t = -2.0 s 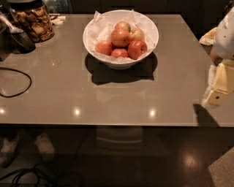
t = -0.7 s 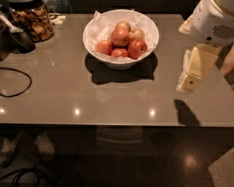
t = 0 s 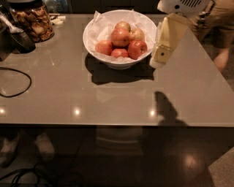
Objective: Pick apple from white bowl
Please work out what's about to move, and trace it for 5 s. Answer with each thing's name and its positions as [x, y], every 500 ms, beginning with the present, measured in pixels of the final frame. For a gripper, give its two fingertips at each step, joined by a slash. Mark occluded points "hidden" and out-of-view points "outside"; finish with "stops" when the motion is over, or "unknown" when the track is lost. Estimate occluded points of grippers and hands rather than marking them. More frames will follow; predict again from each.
robot gripper with yellow fingers: [155, 66]/[159, 9] [143, 58]/[151, 5] [128, 43]/[137, 1] [124, 35]/[134, 0] [123, 28]/[133, 0] [120, 25]/[131, 0] [116, 24]/[127, 0] [115, 27]/[127, 1] [117, 31]/[128, 3] [118, 34]/[129, 5] [119, 35]/[130, 7]

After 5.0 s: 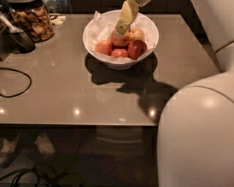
robot gripper with yellow fingers: [119, 35]/[130, 7] [116, 35]/[129, 9] [114, 36]/[127, 11] [113, 38]/[127, 14] [113, 41]/[127, 17] [112, 43]/[126, 20] [112, 45]/[126, 22] [112, 47]/[126, 25] [112, 47]/[126, 26] [112, 47]/[126, 28] [114, 46]/[125, 29]

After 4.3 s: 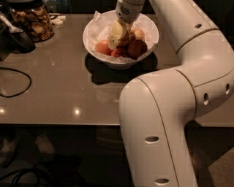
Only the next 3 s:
red apple: [120, 37] [120, 37] [121, 38] [120, 37] [121, 33] [127, 29] [140, 26]
robot gripper with yellow fingers: [112, 48]/[126, 27] [113, 46]/[126, 29] [115, 45]/[125, 31] [116, 44]/[124, 31] [116, 40]/[125, 27] [122, 36]/[131, 22] [135, 35]/[144, 19]

